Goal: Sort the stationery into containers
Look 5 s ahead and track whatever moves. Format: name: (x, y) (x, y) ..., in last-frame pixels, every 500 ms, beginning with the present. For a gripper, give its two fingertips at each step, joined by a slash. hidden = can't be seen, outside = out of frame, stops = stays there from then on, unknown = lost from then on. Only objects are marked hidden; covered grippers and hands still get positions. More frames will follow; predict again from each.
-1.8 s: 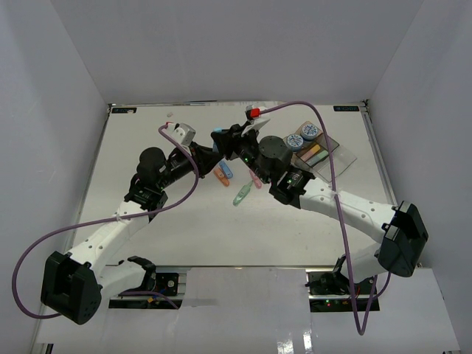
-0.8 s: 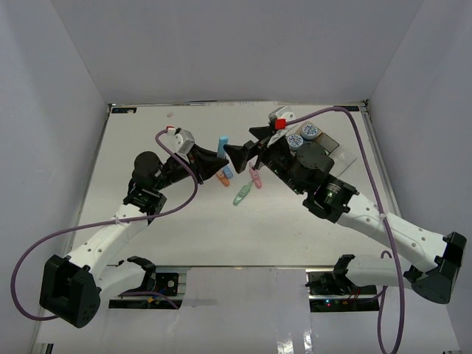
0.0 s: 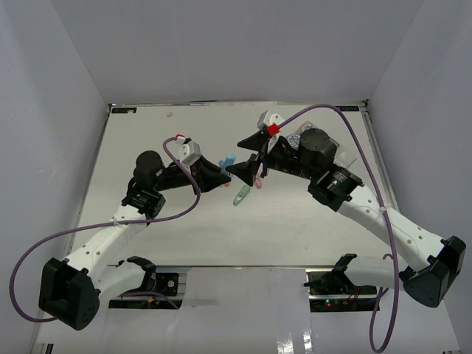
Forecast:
light blue highlighter: (228, 165) (228, 167) (228, 168) (229, 168) (230, 168) (230, 168) (231, 169) (247, 173) (290, 163) (315, 153) (318, 155)
robot's left gripper: (230, 174)/(231, 178) (230, 176)/(231, 179) (230, 177)/(231, 181) (231, 179)/(232, 183) (233, 178)/(233, 182) (234, 177)/(234, 181) (234, 177)/(234, 180) (229, 162)/(232, 185) (206, 153)/(224, 166) (185, 157)/(207, 161) (183, 157)/(205, 160)
robot's right gripper: (226, 166)/(237, 144) (224, 166)/(233, 146) (222, 167)/(227, 154) (222, 168)/(224, 162) (225, 169)/(226, 163) (224, 169)/(225, 164) (225, 170)/(226, 164) (238, 180)/(239, 176) (296, 142)/(301, 140) (320, 138)/(324, 138) (314, 140)/(326, 142)

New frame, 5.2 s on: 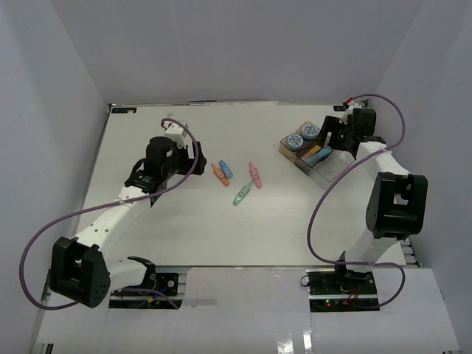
blue correction tape: (226, 169) (226, 169) (226, 169) (226, 169) (228, 169) hidden (326, 170) (321, 171) stops
robot's left gripper: (182, 157)/(204, 159) (170, 156)/(193, 155) (167, 156)/(190, 154) (167, 156)/(190, 154) (167, 156)/(190, 154) (168, 156)/(191, 154) (168, 156)/(191, 154) (170, 157)/(193, 155) (174, 159)/(196, 158) stops
robot's right gripper: (315, 140)/(333, 143) (258, 150)/(277, 145) (221, 168)/(235, 161) (222, 169)/(232, 164) (232, 169)/(237, 167) (304, 145)/(311, 146) (329, 163)/(337, 166) (324, 155)/(341, 162) (272, 165)/(290, 162) (254, 181)/(270, 176) (254, 182)/(266, 179)

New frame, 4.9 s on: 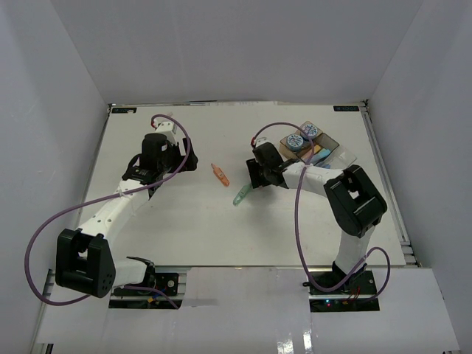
pink correction tape: hidden hidden (255, 175) (251, 169) (248, 164) (248, 164) (248, 163) (249, 164) (249, 167) (248, 163) (250, 166)
robot's left gripper: (174, 160)/(196, 159) (174, 160)/(196, 159) (174, 160)/(196, 159) (185, 157)/(205, 156) (211, 156)/(229, 156) (216, 158)/(235, 156) (219, 154)/(237, 151) (223, 154)/(240, 151) (227, 159)/(244, 156) stops
robot's right gripper: (254, 182)/(267, 178) (256, 183)/(264, 180) (260, 184)/(264, 182) (259, 174)/(263, 171) (255, 177)/(259, 173) (254, 176)/(258, 173) stops

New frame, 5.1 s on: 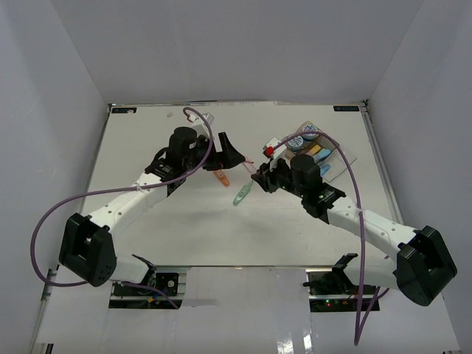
pink correction tape: (250, 167) (249, 161) (250, 161) (250, 160) (250, 158) (251, 157) (251, 160) stops
robot's left gripper: (226, 159)/(244, 158) (224, 151)/(242, 150) (227, 156)/(245, 153) (229, 156)/(247, 152) (232, 156)/(250, 153) (232, 150)/(251, 150) (231, 140)/(247, 142) (238, 148)/(249, 151) (241, 154)/(249, 156) (245, 155)/(248, 156) (245, 155)/(248, 155)
robot's right gripper: (252, 175)/(255, 172) (251, 169)/(255, 166) (251, 168)/(254, 165) (250, 168)/(254, 165) (250, 167)/(254, 163) (251, 162)/(254, 158) (252, 169)/(256, 165) (252, 172)/(255, 168) (251, 170)/(255, 166) stops

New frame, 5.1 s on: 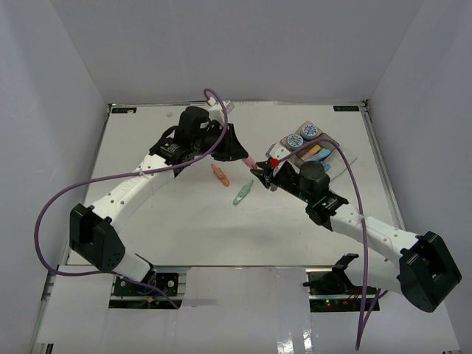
robot's left gripper: (245, 155)/(248, 155) (245, 155)/(248, 155) (246, 156)/(249, 156) (250, 162)/(254, 163) (237, 154)/(254, 158) (229, 142)/(245, 147) (231, 143)/(244, 148) (234, 146)/(245, 150) (238, 147)/(245, 149) stops
robot's right gripper: (250, 168)/(254, 164) (251, 167)/(254, 163) (252, 168)/(255, 163) (251, 164)/(254, 159) (250, 159)/(254, 154) (253, 160)/(257, 156) (251, 164)/(254, 159) (249, 161)/(253, 156) stops

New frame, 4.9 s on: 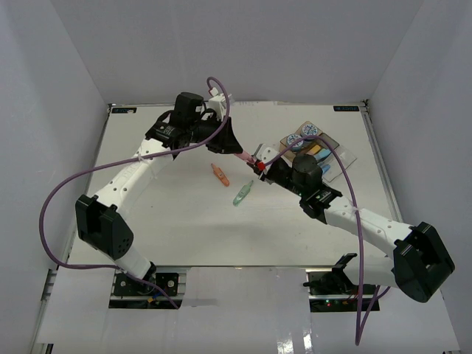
pink correction tape: (245, 156) (244, 155) (243, 153) (244, 152) (251, 159) (260, 170) hidden (330, 176) stops
robot's left gripper: (240, 149)/(242, 150) (239, 148)/(241, 149) (238, 148)/(241, 148) (239, 145)/(241, 146) (223, 148)/(237, 151) (190, 128)/(211, 132) (187, 136)/(209, 138) (186, 138)/(207, 139) (185, 139)/(207, 140) (180, 138)/(203, 138) (175, 137)/(198, 136)
robot's right gripper: (247, 161)/(250, 156) (245, 159)/(248, 154) (245, 159)/(248, 154) (245, 157)/(248, 152) (244, 159)/(247, 153) (280, 173)/(284, 169) (320, 160)/(325, 160) (326, 166)/(332, 167) (323, 161)/(336, 164) (258, 182)/(274, 180) (226, 196)/(244, 191)

